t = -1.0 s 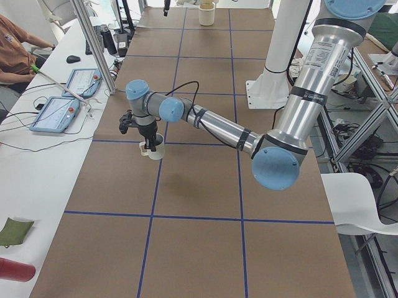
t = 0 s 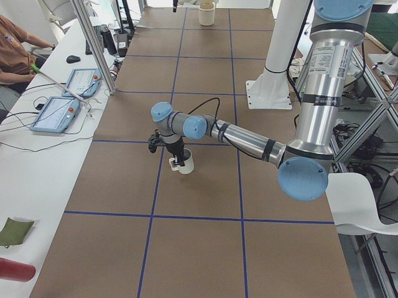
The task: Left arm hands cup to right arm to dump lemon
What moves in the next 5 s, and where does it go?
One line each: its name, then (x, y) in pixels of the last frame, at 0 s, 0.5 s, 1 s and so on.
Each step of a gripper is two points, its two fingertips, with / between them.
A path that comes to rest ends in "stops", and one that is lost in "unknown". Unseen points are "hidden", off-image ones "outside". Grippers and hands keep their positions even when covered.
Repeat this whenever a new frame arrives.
white mug with handle: (184, 161) (190, 162) (192, 164) stops
robot's left gripper: (183, 166)/(183, 165) (188, 167)/(188, 166) (191, 168)/(191, 166) (191, 170)/(192, 160) (184, 161)/(188, 145) (169, 166)/(177, 149) (160, 182)/(170, 164) (156, 199)/(164, 178) (158, 215)/(163, 192) (162, 209)/(168, 187) (168, 212)/(173, 191)
robot's right gripper: (176, 12)/(177, 8) (177, 13)/(178, 9) (177, 13)/(178, 9) (177, 13)/(177, 9) (182, 10)/(181, 5) (194, 5)/(192, 0) (204, 4)/outside stops

